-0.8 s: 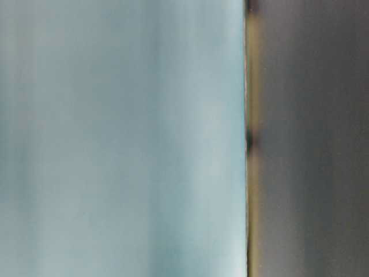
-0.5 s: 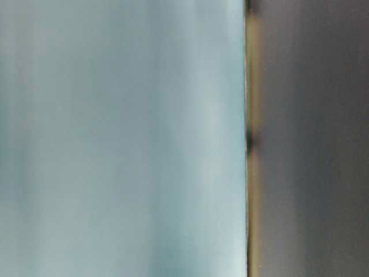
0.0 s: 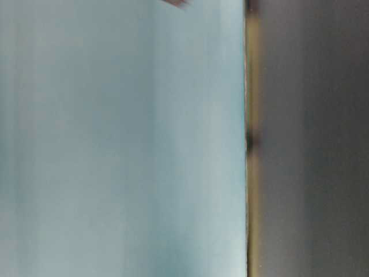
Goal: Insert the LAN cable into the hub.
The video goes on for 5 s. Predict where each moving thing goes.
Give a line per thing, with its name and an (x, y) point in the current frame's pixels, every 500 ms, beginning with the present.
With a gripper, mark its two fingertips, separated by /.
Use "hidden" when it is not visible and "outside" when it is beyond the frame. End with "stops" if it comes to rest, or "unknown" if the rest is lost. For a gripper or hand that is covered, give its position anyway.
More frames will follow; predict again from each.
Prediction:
grey USB hub: hidden hidden hidden hidden hidden hidden (359, 214) (349, 224) (338, 239) (346, 243) (342, 231)
right gripper: outside (274, 36)/(253, 53) (283, 61)/(259, 75) (281, 75)/(256, 87) (277, 79)/(256, 89) (283, 73)/(260, 84) (307, 67)/(281, 80) (340, 75)/(324, 88) (368, 92)/(368, 102) (368, 99)/(368, 102) (368, 120)/(364, 120)
left gripper: outside outside (308, 276)/(288, 271) (341, 276)/(320, 267) (365, 266)/(361, 253) (368, 260)/(368, 248) (368, 249)/(352, 241) (358, 254)/(334, 248) (345, 270)/(323, 264) (352, 274)/(329, 268) (348, 262)/(325, 255)

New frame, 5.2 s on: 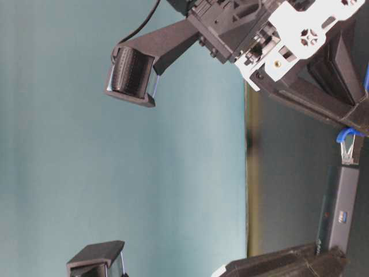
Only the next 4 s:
grey USB hub: (337, 222) (338, 216) (340, 214) (343, 211) (350, 210) (360, 209) (359, 210) (351, 213) (343, 215)
blue LAN cable: (355, 130) (356, 128) (356, 127) (356, 132) (359, 138) (364, 140) (364, 141) (361, 140) (357, 139)
right gripper: (368, 136)/(361, 134) (368, 133)/(361, 132) (368, 132)/(362, 130) (368, 134)/(363, 133) (368, 138)/(366, 136) (368, 141)/(368, 139) (368, 146)/(367, 144) (368, 153)/(363, 150) (368, 160)/(359, 157)
left gripper: (344, 252)/(321, 245) (344, 247)/(320, 240) (346, 245)/(322, 238) (349, 241)/(324, 234) (356, 238)/(333, 230) (365, 234)/(347, 227) (365, 231)/(347, 223) (359, 227)/(338, 220) (352, 223)/(329, 216)

